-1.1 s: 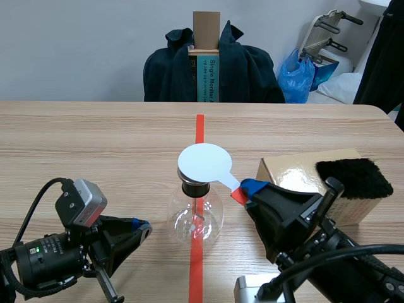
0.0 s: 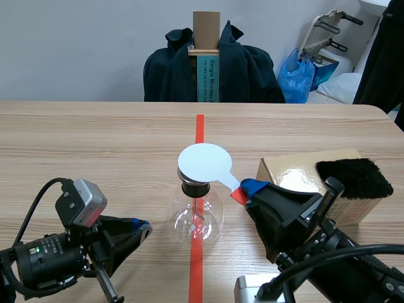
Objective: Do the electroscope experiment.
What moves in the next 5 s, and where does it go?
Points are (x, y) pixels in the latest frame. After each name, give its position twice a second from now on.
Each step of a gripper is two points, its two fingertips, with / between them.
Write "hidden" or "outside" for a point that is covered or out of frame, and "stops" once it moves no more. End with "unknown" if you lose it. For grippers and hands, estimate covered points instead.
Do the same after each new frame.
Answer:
white plastic paddle with red-taped handle: (211, 170) (211, 170) (213, 169) (227, 161) (250, 151) (245, 153) (215, 169) (217, 168) (245, 153) (249, 152) (214, 170)
robot's right gripper: (245, 188)/(245, 187) (245, 188)/(245, 187) (245, 188)/(245, 187) (257, 180)/(258, 179) (281, 169)/(282, 168) (271, 173)/(272, 172) (246, 188)/(246, 187) (246, 188)/(246, 187) (276, 171)/(277, 170) (276, 171)/(276, 170) (244, 189)/(244, 189)

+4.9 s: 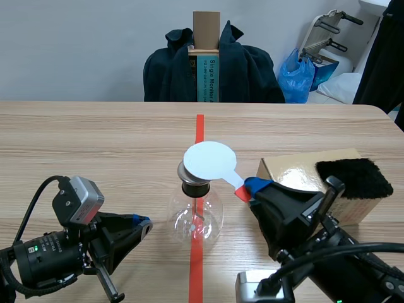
white plastic paddle with red-taped handle: (217, 168) (204, 176) (225, 163) (272, 134) (294, 133) (308, 140) (316, 167) (309, 197) (304, 195) stops
robot's left gripper: (148, 224)/(148, 224) (148, 224)/(148, 224) (148, 224)/(148, 224) (148, 224)/(148, 224) (148, 224)/(148, 224) (113, 209)/(133, 251) (59, 189)/(78, 258) (35, 182)/(54, 252) (34, 176)/(55, 244) stops
robot's right gripper: (248, 187)/(248, 186) (239, 193)/(239, 193) (253, 183)/(253, 182) (302, 151)/(303, 151) (345, 132)/(345, 132) (372, 102)/(373, 101) (347, 185)/(347, 184) (337, 217)/(337, 216) (331, 219)/(333, 216) (326, 233)/(344, 196) (399, 201)/outside

